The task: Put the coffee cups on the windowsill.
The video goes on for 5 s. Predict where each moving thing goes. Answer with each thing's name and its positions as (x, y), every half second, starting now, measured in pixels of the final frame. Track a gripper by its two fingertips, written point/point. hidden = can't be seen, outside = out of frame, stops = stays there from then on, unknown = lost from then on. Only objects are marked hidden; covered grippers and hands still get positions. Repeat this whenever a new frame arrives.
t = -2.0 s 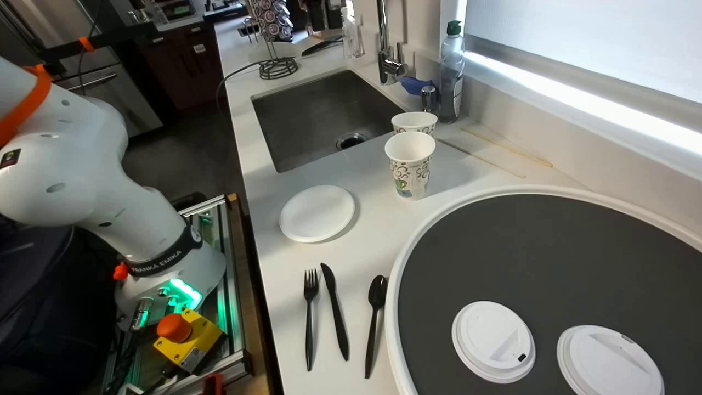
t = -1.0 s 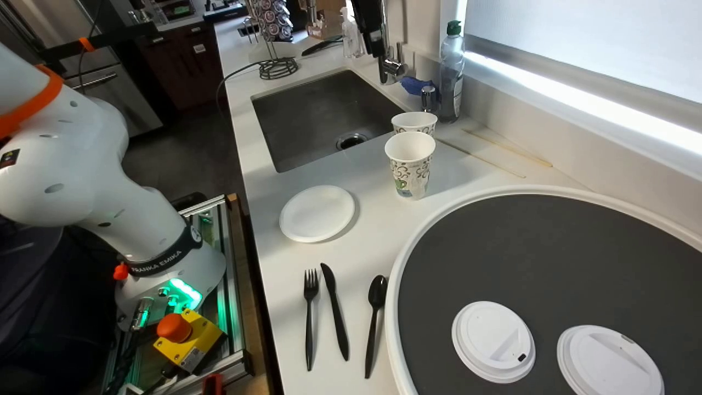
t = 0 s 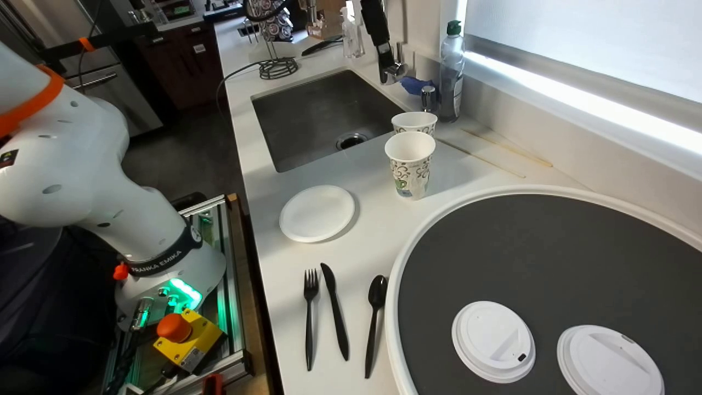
gripper: (391, 67)/(387, 61) (402, 84)/(401, 76) (409, 104)/(408, 92) (410, 117)/(409, 105) (408, 125)/(408, 112) (410, 124)/(410, 120) (411, 120)/(411, 120) (410, 123)/(410, 120) (406, 132)/(406, 120) stops

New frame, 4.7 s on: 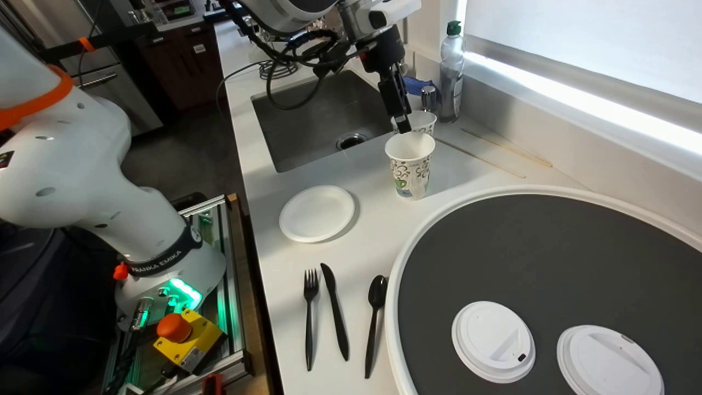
patterned paper coffee cup: (414, 143) (414, 143) (414, 143) (414, 142) (415, 141) (414, 136) (435, 116) (476, 92) (505, 79) (513, 70) (521, 58)
gripper: (407, 131)/(407, 115) (409, 132)/(410, 119) (410, 131)/(410, 119) (411, 130)/(411, 118) (413, 127)/(413, 117) (413, 124)/(413, 123) (430, 107)/(430, 106) (484, 83)/(483, 82) (512, 67)/(513, 66) (518, 59)/(519, 58) (528, 46)/(528, 45)

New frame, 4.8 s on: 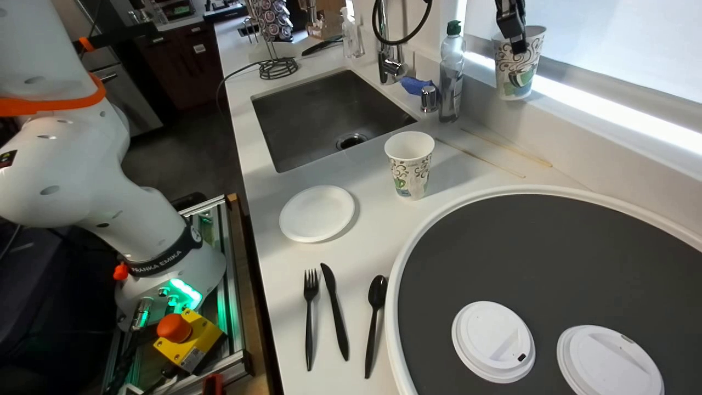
patterned paper coffee cup: (518, 63) (526, 52) (526, 55) (528, 59) stops
gripper: (522, 52)/(522, 51) (530, 44)/(530, 43) (528, 51)/(528, 50) (533, 50)/(533, 49) (534, 59)/(534, 53) (538, 57)/(537, 39) (548, 38)/(545, 17) (562, 3)/outside outside (460, 15)/(454, 4) (403, 66)/(401, 53)

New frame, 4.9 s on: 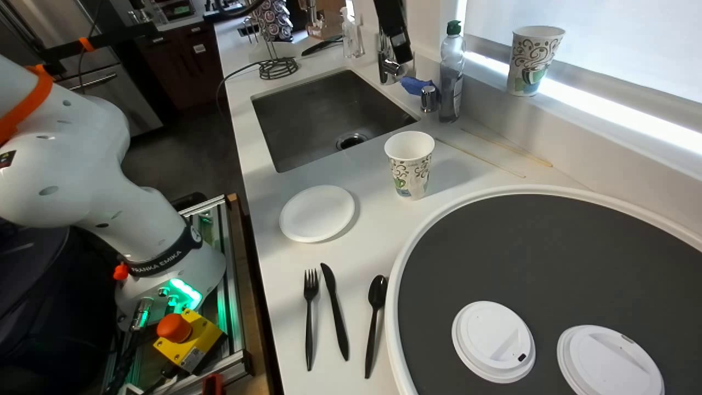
patterned paper coffee cup: (410, 165) (410, 165) (410, 165) (410, 165) (410, 165) (410, 165) (410, 165) (411, 164) (433, 140) (478, 119) (521, 97)
gripper: (407, 62)/(405, 49) (398, 69)/(397, 56) (392, 110)/(396, 93) (384, 143)/(395, 120) (387, 158)/(402, 132) (388, 171)/(405, 145) (391, 175)/(400, 163) (400, 165)/(401, 163) (423, 138)/(424, 136) (470, 111)/(471, 110) (521, 91)/(522, 89)

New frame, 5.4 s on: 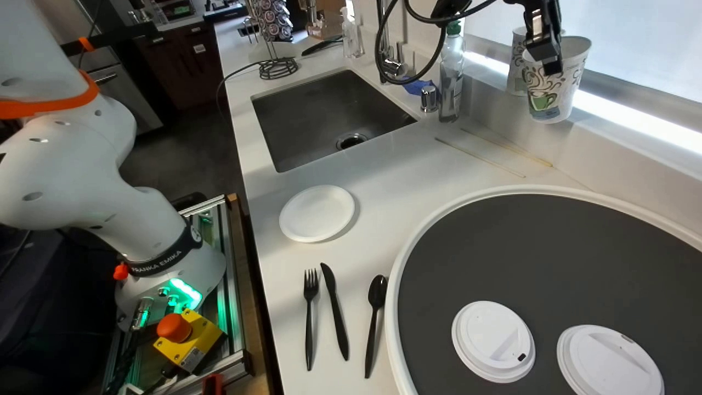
patterned paper coffee cup: (554, 78) (560, 76) (566, 74) (572, 73) (574, 76) (579, 76) (583, 76) stops
gripper: (555, 74)/(555, 72) (565, 67)/(566, 66) (570, 65)/(570, 63) (573, 66)/(573, 65) (577, 68)/(577, 66) (584, 68)/(584, 67) (591, 65)/(590, 64) (592, 62)/(592, 61) (595, 68)/(593, 53) (606, 57)/(601, 31) (622, 35)/(616, 8)

